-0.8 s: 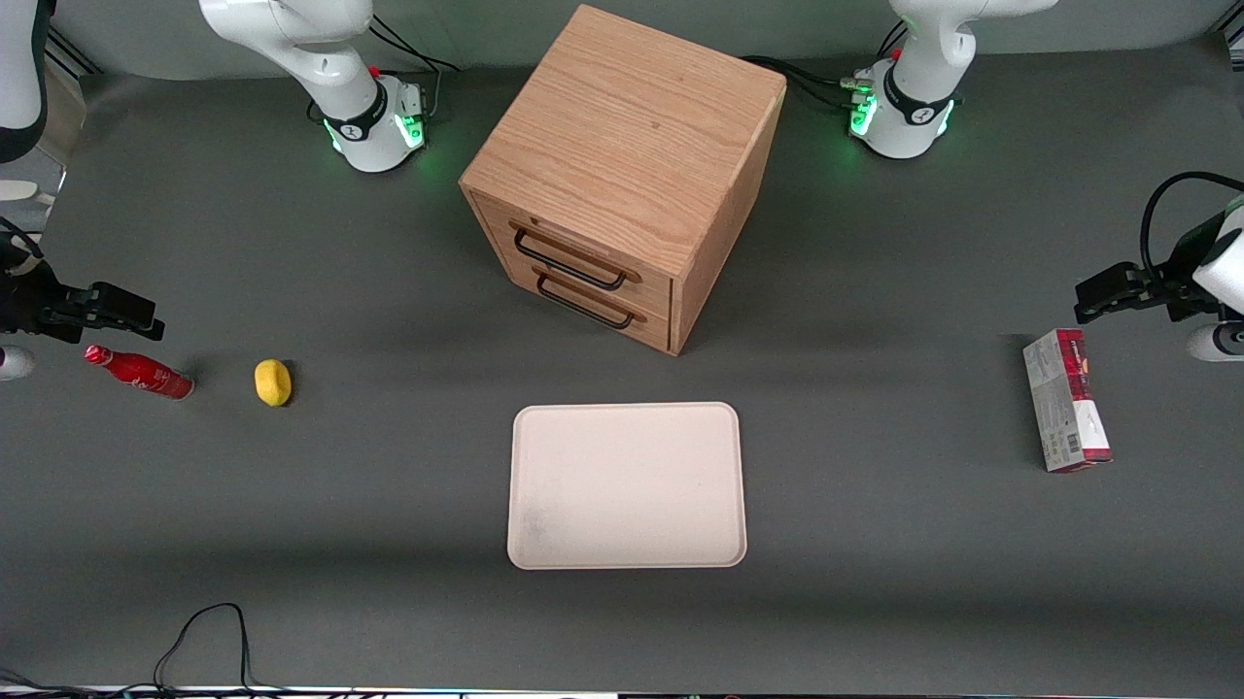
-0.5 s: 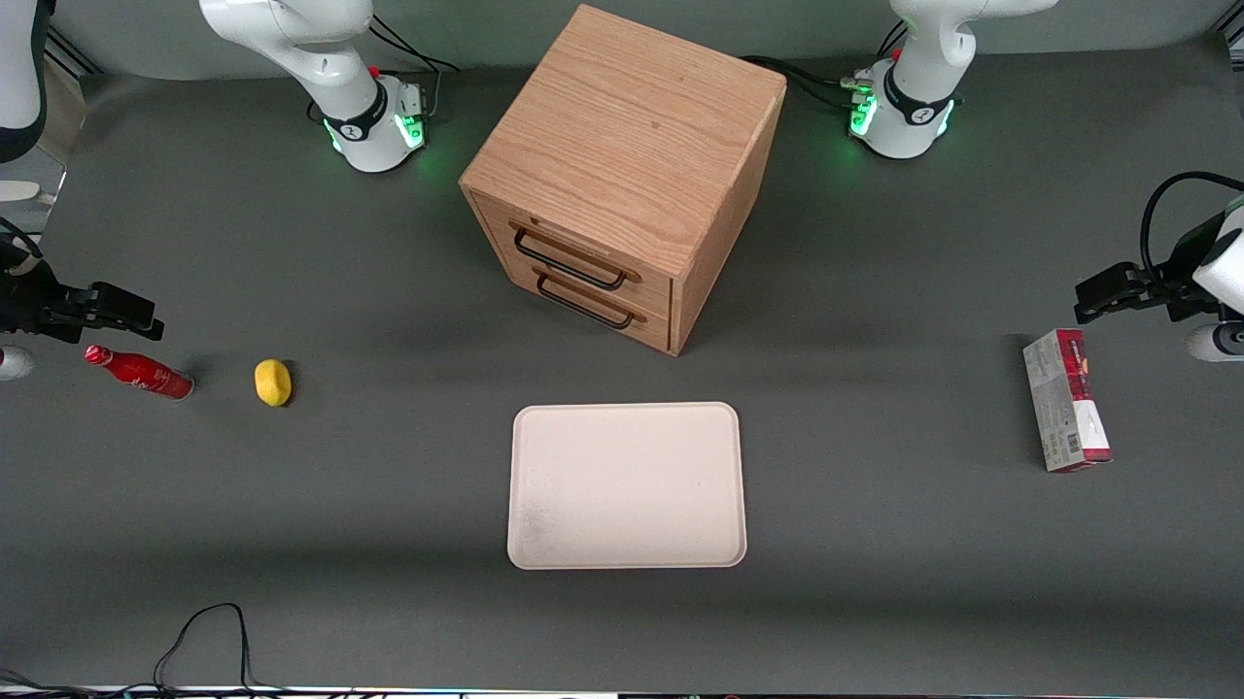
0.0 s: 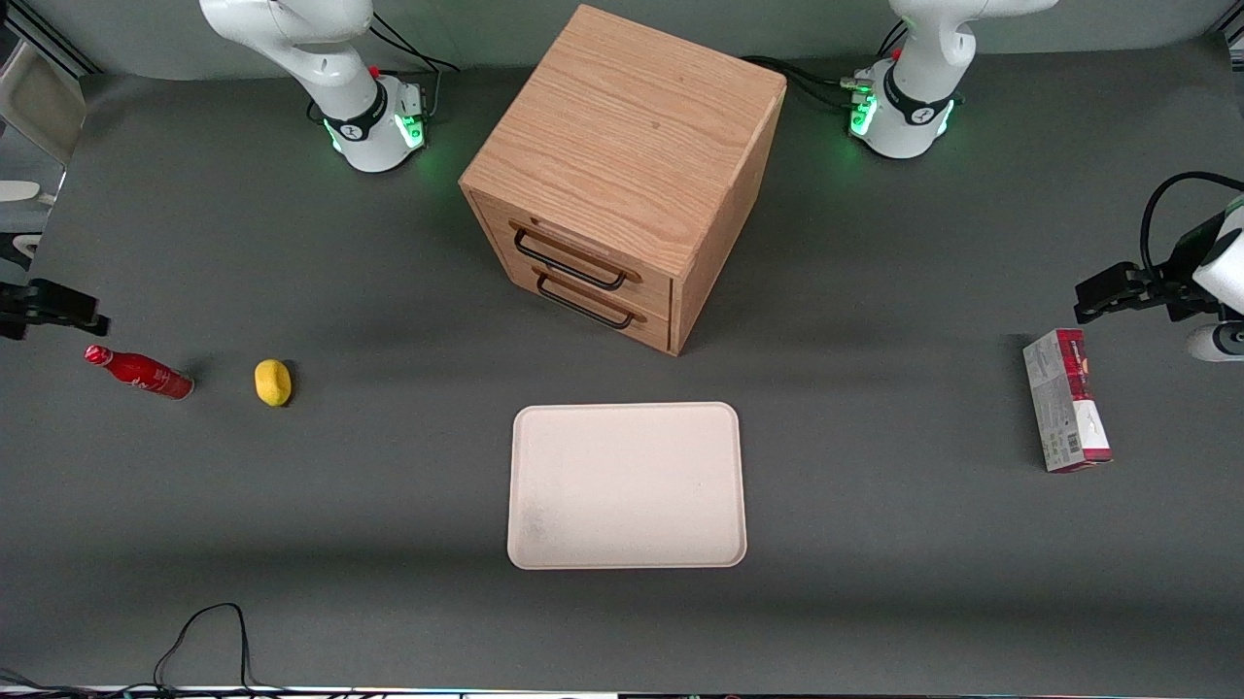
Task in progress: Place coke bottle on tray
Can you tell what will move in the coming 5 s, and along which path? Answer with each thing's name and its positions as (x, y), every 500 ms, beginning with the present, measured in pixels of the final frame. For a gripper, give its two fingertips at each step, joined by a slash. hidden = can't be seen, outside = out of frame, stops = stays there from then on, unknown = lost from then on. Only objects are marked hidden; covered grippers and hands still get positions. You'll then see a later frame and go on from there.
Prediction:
red coke bottle: (142, 373) (142, 373) (142, 373) (142, 373) (142, 373) (142, 373) (142, 373) (145, 373) (81, 376) (16, 346) (141, 351)
gripper: (34, 333)/(111, 330) outside outside/(5, 315) (21, 341)/(80, 336) (73, 352)/(127, 347) (78, 367)/(132, 362) (97, 367)/(131, 363) (107, 366)/(125, 364) (44, 373)/(64, 369) outside outside

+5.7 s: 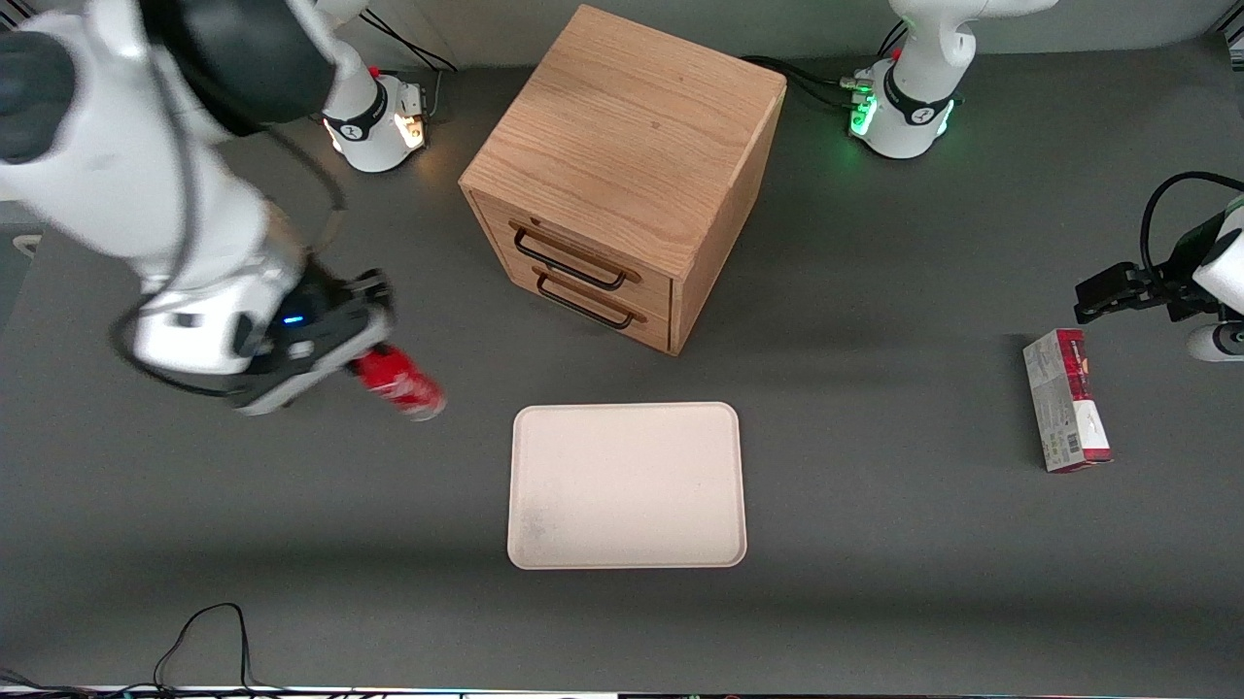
red coke bottle: (391, 375) (460, 407) (511, 475) (529, 501) stops
gripper: (354, 368)/(379, 352) (443, 386)/(465, 368) (487, 464)/(506, 449) (513, 496)/(530, 483) (515, 497)/(532, 483) (503, 506)/(543, 474) (478, 493)/(534, 451) (369, 405)/(442, 367) (197, 346)/(276, 325) (109, 323)/(183, 312) (76, 318)/(153, 314)

